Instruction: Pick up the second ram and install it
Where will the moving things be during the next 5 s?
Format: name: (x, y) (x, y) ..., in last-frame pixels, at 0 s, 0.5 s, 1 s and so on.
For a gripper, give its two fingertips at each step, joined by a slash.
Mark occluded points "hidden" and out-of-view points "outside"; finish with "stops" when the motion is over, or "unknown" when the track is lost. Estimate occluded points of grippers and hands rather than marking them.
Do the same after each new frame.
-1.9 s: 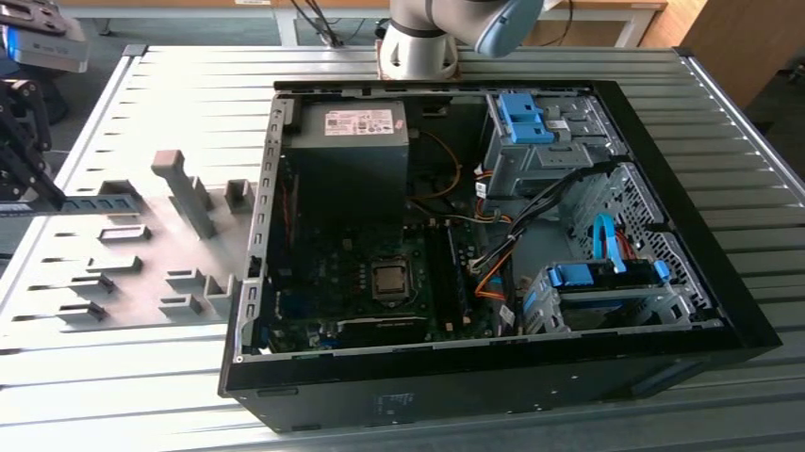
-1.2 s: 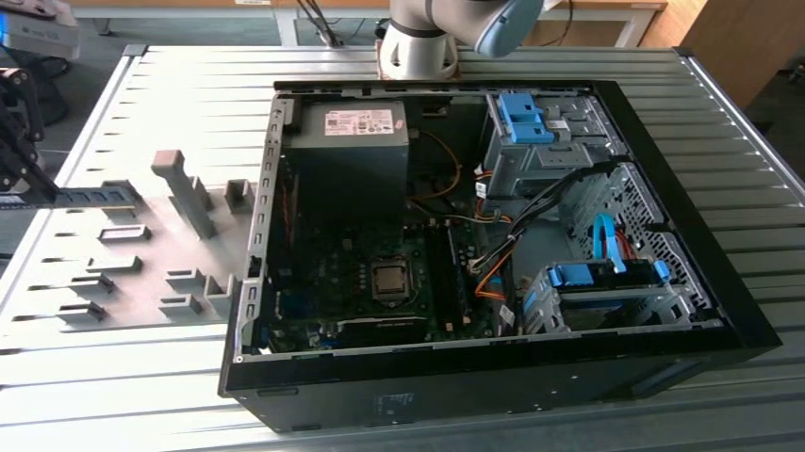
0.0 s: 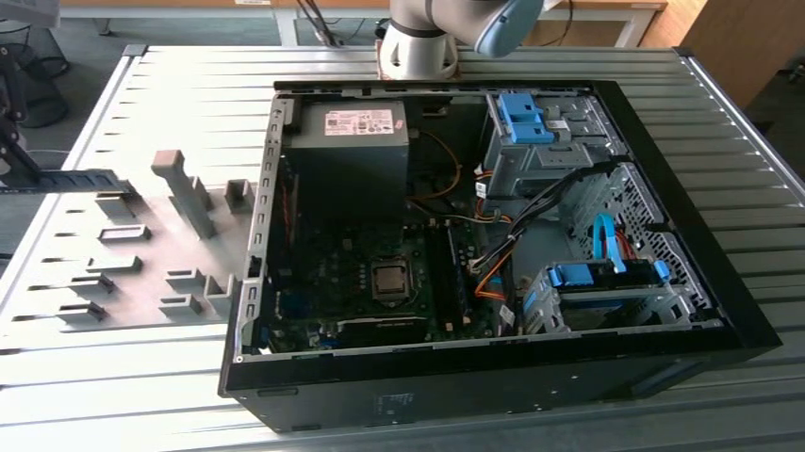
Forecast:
blue RAM stick: (33, 182) (25, 174) (17, 166) (10, 159) (2, 151) (0, 143) (0, 134) (0, 126) stops
gripper: (39, 190)/(37, 193) (31, 183)/(29, 186) (23, 175)/(21, 178) (17, 168)/(15, 172) (9, 161)/(7, 164) (1, 153)/outside outside outside outside outside (2, 137)/outside

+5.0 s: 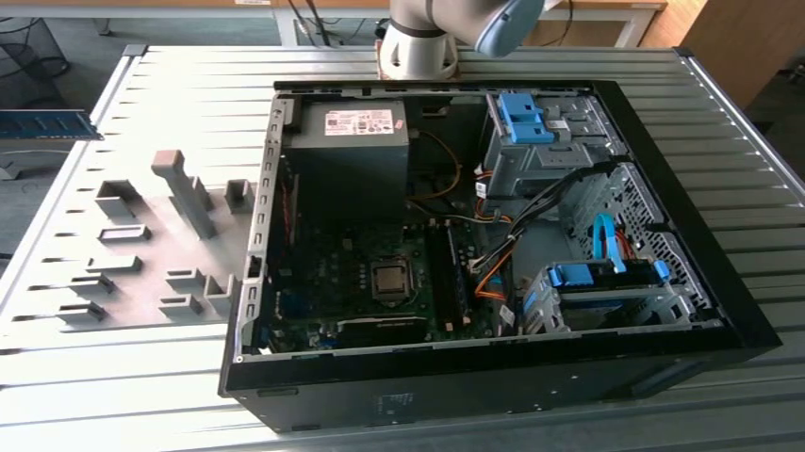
blue RAM stick: (0, 124) (3, 124) (10, 124) (16, 124) (23, 124) (29, 124) (36, 124) (43, 123) (50, 123) (59, 123) (70, 123)
gripper: (2, 137)/outside (11, 137)/(9, 141) (18, 137)/(16, 141) (24, 137)/(22, 141) (29, 137)/(27, 140) (33, 137)/(30, 140) (36, 137)/(34, 140) (43, 137)/(41, 140) (55, 137)/(52, 140) (65, 136)/(63, 140) (75, 136)/(72, 140)

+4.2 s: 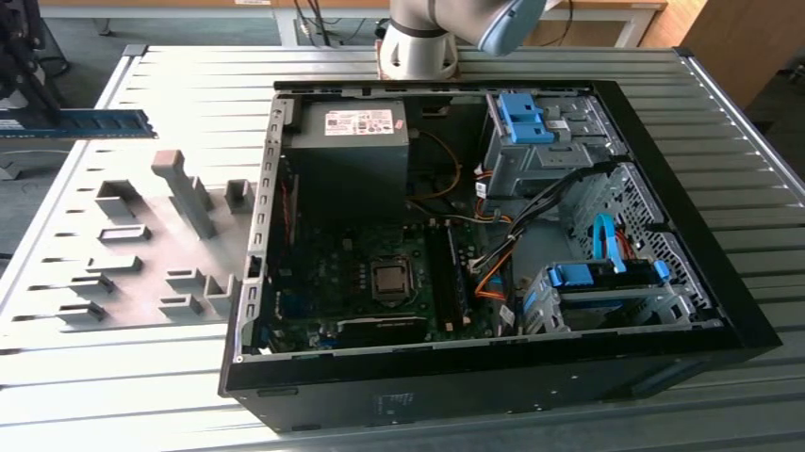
blue RAM stick: (53, 123) (64, 123) (74, 123) (85, 123) (96, 123) (108, 123) (120, 122) (132, 122) (148, 122) (165, 122) (182, 121)
gripper: (59, 136)/(57, 140) (68, 136)/(66, 140) (79, 136)/(77, 139) (89, 136)/(87, 139) (99, 136)/(97, 139) (109, 135)/(108, 139) (119, 135)/(117, 139) (133, 135)/(131, 138) (150, 135)/(148, 138) (166, 134)/(164, 138) (182, 134)/(181, 137)

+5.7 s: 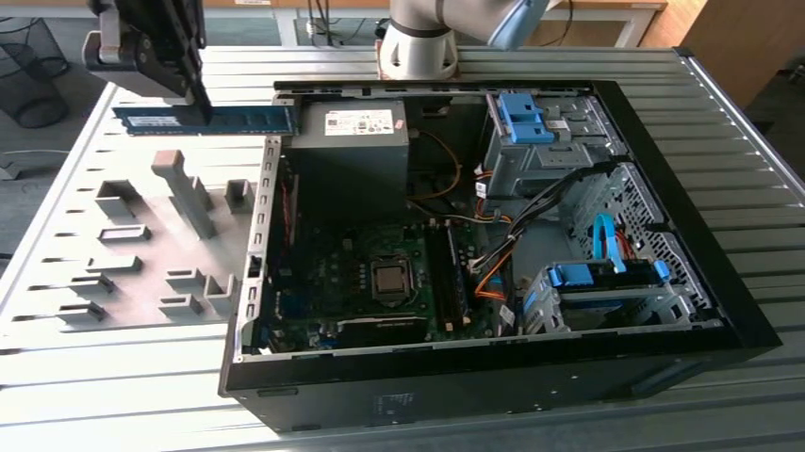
blue RAM stick: (205, 121) (221, 120) (239, 119) (259, 119) (278, 118) (296, 118) (314, 118) (333, 117) (353, 117) (373, 117) (395, 116)
gripper: (205, 134)/(204, 137) (221, 133)/(220, 137) (238, 133)/(237, 136) (258, 133)/(257, 136) (275, 132)/(274, 135) (292, 132)/(292, 135) (310, 132)/(309, 135) (328, 131)/(328, 134) (347, 131)/(347, 134) (366, 130)/(366, 134) (389, 130)/(390, 133)

